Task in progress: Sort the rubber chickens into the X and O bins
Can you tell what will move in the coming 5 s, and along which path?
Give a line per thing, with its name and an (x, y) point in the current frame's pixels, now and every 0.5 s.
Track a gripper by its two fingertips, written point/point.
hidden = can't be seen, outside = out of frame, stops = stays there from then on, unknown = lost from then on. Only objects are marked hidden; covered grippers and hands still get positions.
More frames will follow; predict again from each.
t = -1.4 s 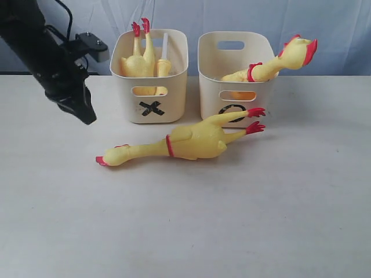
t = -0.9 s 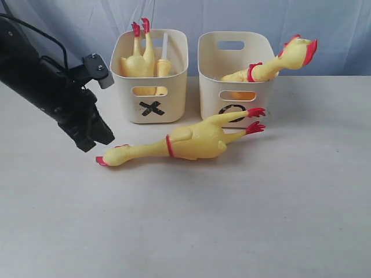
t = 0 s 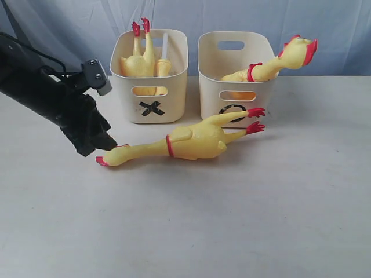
robot's left gripper: (120, 127)/(126, 145) (68, 94)/(83, 106) (15, 95)/(36, 98) (12, 77)/(13, 77) outside outside outside outside outside outside/(3, 64) outside/(4, 64)
robot's right gripper: outside (203, 105)/(226, 67) (157, 146)/(169, 112) (151, 163)/(159, 130) (144, 161)/(150, 134) (143, 160)/(150, 133) (152, 150)/(156, 126) (196, 144)/(199, 112) (179, 138)/(189, 109) (178, 144)/(189, 104) (182, 170)/(185, 121)

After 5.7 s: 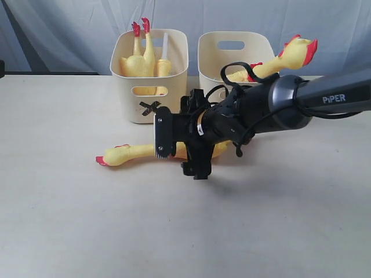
yellow rubber chicken: (188, 142) (188, 142) (188, 142) (188, 142) (188, 144) (186, 141) (179, 123) (175, 88) (170, 53) (185, 17) (218, 6)
robot's left gripper: outside/(4, 64) outside/(4, 64) outside/(4, 64) outside/(4, 64) outside/(4, 64) outside/(4, 64) outside/(4, 64) outside/(7, 67) outside/(7, 67) outside/(10, 69) outside/(12, 71)
robot's right gripper: (184, 164)/(180, 117) (187, 168)/(180, 122) (188, 168)/(181, 122) (188, 168)/(181, 123) (187, 159)/(183, 132) (186, 157)/(184, 133) (170, 134)/(179, 110) (149, 93)/(170, 76) (147, 38)/(174, 31) outside outside

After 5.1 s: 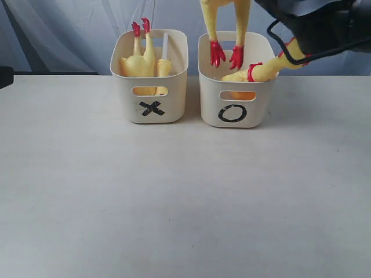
yellow rubber chicken: (225, 3) (225, 3) (219, 2) (220, 9) (220, 16) (219, 31) (218, 38) (217, 43) stops
robot's left gripper: outside/(12, 71) outside/(14, 72) outside/(14, 73) outside/(17, 74) outside/(17, 75) stops
robot's right gripper: outside outside outside outside outside (200, 9)/(224, 9) (202, 21)/(224, 24) (202, 27)/(224, 30) (202, 27)/(224, 30) (204, 24)/(226, 27) (201, 22)/(229, 26)

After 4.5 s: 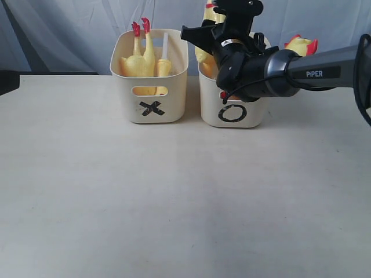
yellow rubber chicken: (217, 43) (217, 46) (217, 47) (218, 49) (220, 52) stops
robot's left gripper: outside/(19, 76) outside/(19, 76) outside/(19, 76) outside/(19, 76) outside/(19, 76) outside/(19, 77) outside/(19, 79) outside/(19, 79) outside/(15, 77) outside outside
robot's right gripper: (204, 24)/(226, 27) (201, 22)/(229, 26) (202, 20)/(231, 24) (210, 11)/(239, 15) (214, 9)/(243, 13) outside outside outside (310, 21)/(311, 20) outside outside

